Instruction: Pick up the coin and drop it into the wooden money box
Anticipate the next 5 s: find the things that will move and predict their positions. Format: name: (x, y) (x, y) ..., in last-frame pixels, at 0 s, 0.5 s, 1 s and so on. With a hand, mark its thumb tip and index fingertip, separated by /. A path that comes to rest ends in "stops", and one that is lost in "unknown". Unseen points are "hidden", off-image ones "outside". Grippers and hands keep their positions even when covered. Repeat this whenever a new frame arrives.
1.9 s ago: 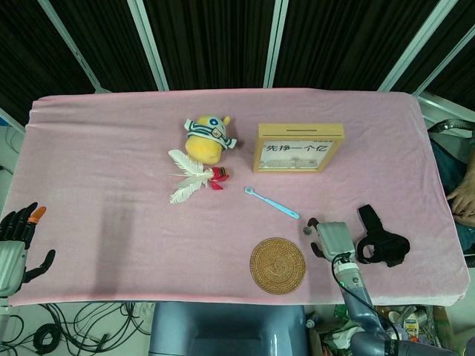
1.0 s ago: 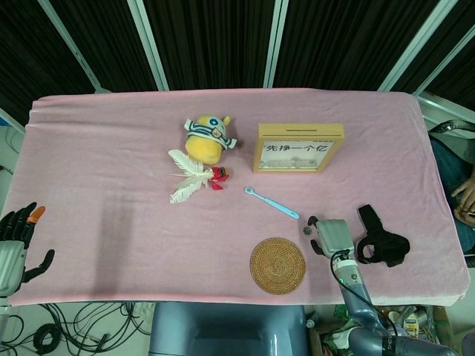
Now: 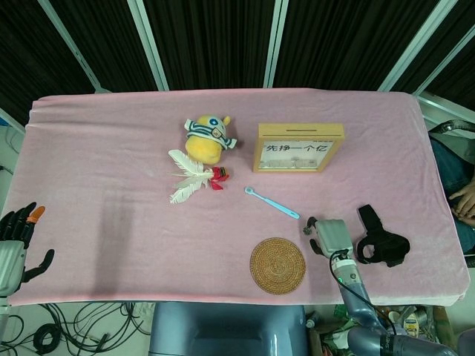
right robot hand: (311, 240)/(308, 227) (310, 240)/(307, 228) (310, 240)/(307, 228) (309, 239)/(306, 229) (308, 238)/(306, 229) (307, 235)/(306, 230) (307, 234)/(306, 230) stops

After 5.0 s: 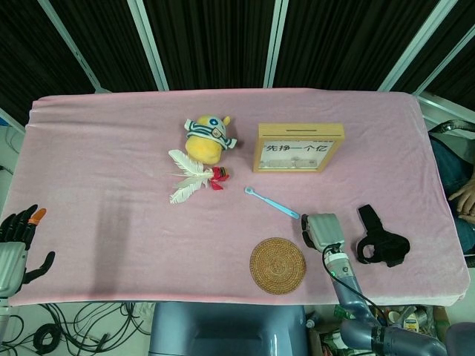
small silver coin: (307, 231) (302, 226) (303, 194) (289, 149) (289, 133) (293, 127) (297, 128) (299, 129) (300, 130) hidden hidden
right robot hand: (304, 231)/(304, 228) (300, 227)/(299, 224) (300, 195)/(299, 192) (286, 150)/(285, 147) (286, 135)/(285, 131) (290, 129)/(290, 125) (295, 129)/(294, 125) (297, 131)/(296, 127) (299, 130)/(297, 122) (313, 148)/(310, 130) (347, 198)/(348, 170)

